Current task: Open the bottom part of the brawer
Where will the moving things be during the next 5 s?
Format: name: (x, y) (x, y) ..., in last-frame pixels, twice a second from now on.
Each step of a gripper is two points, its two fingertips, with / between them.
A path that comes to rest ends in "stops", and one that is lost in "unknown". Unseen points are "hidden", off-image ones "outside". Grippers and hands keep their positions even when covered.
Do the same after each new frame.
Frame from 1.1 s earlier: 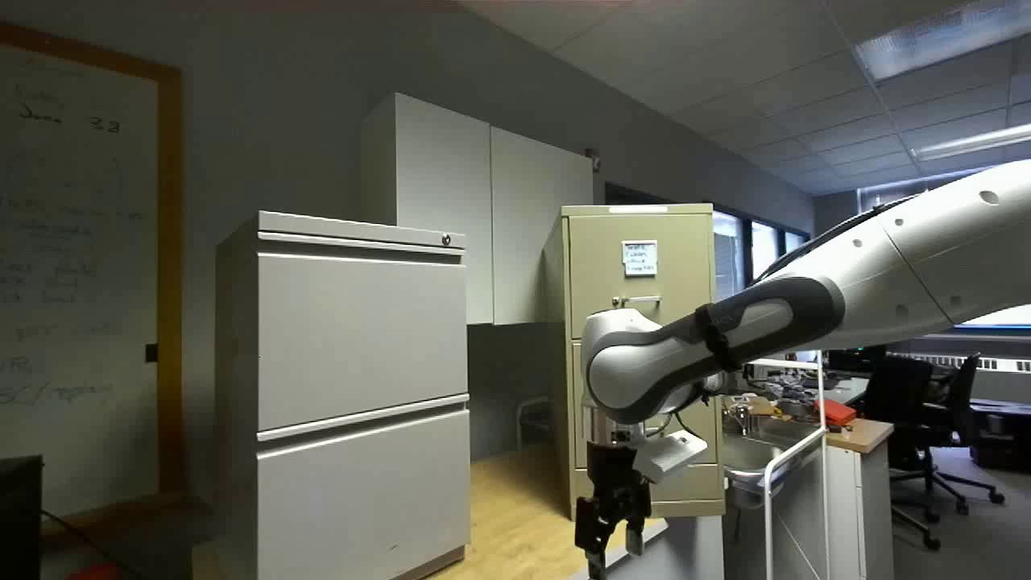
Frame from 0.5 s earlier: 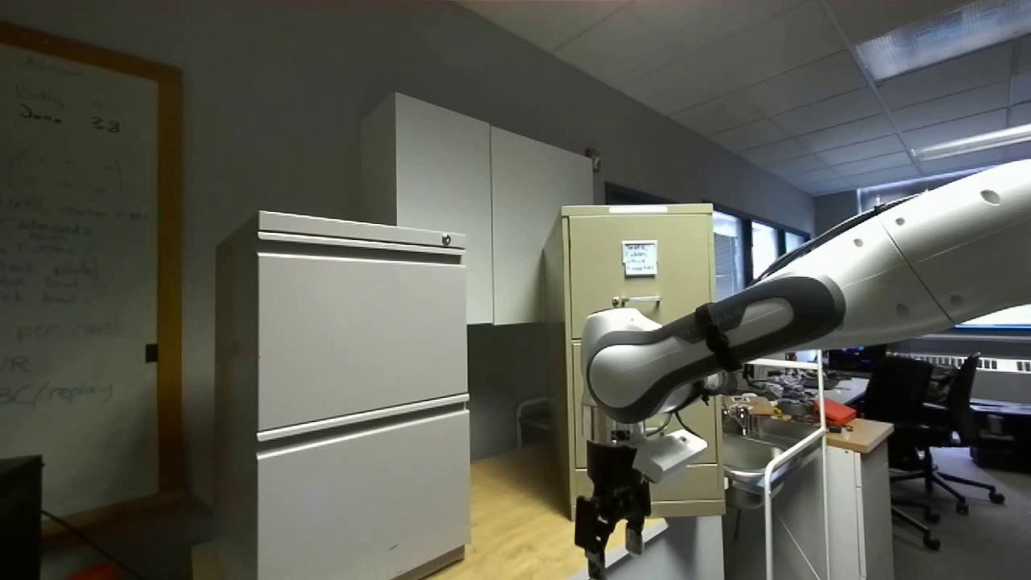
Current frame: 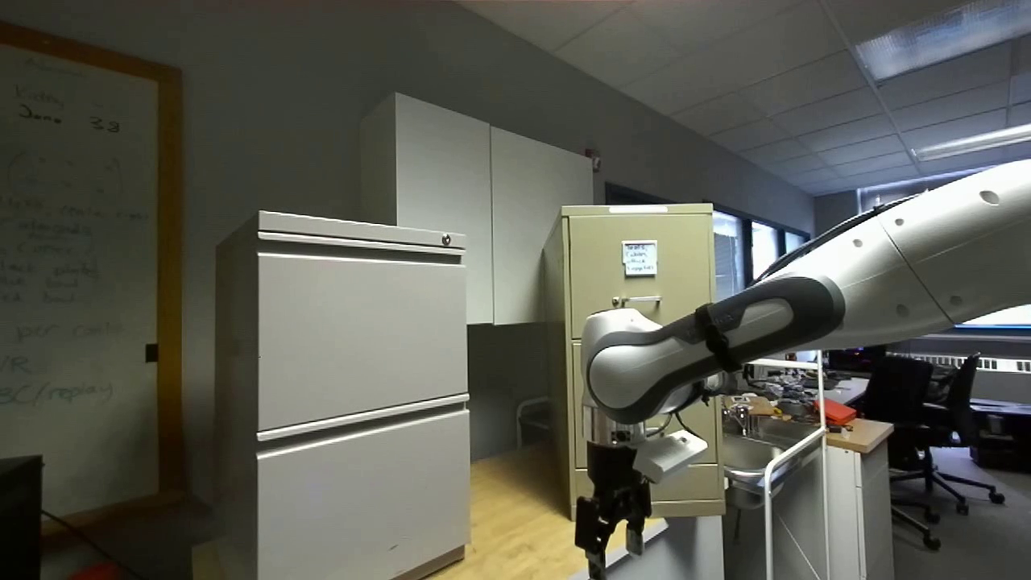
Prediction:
gripper: (634, 550)/(601, 575) (629, 524)/(593, 542) (647, 477)/(610, 481) (672, 443)/(634, 431) (679, 413)/(649, 389) (671, 423)/(648, 395) (673, 434)/(653, 404) (669, 440)/(650, 409) (653, 457)/(638, 432) (645, 441)/(641, 433) (647, 439)/(644, 437)

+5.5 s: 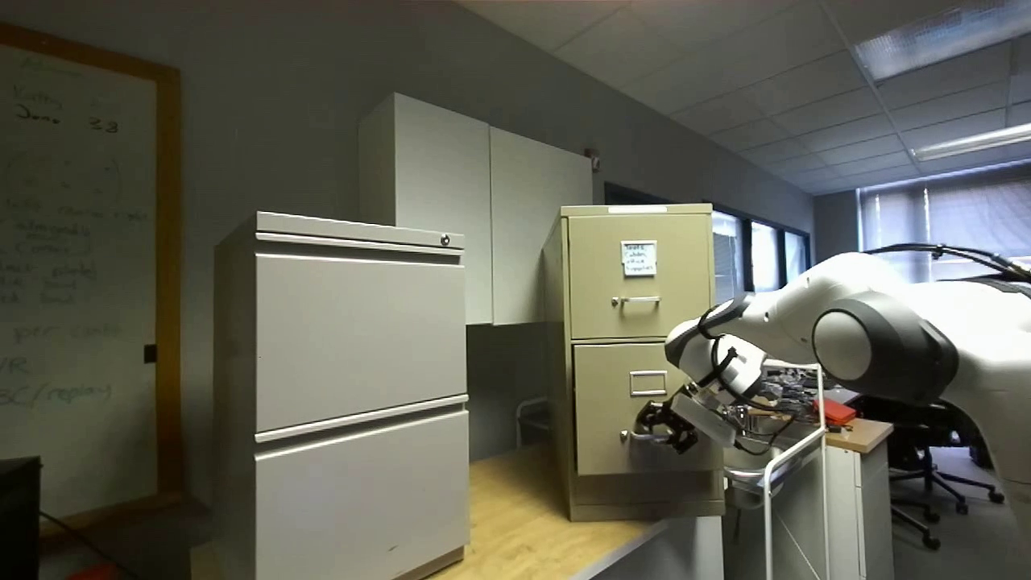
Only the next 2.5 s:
olive filing cabinet drawer: (649, 408) (659, 417) (669, 427) (680, 437) (693, 448) (698, 453)
gripper: (651, 447)/(648, 445) (660, 461)/(657, 459) (674, 476)/(670, 474) (689, 494)/(685, 492) (707, 518)/(696, 513) (722, 521)/(684, 508)

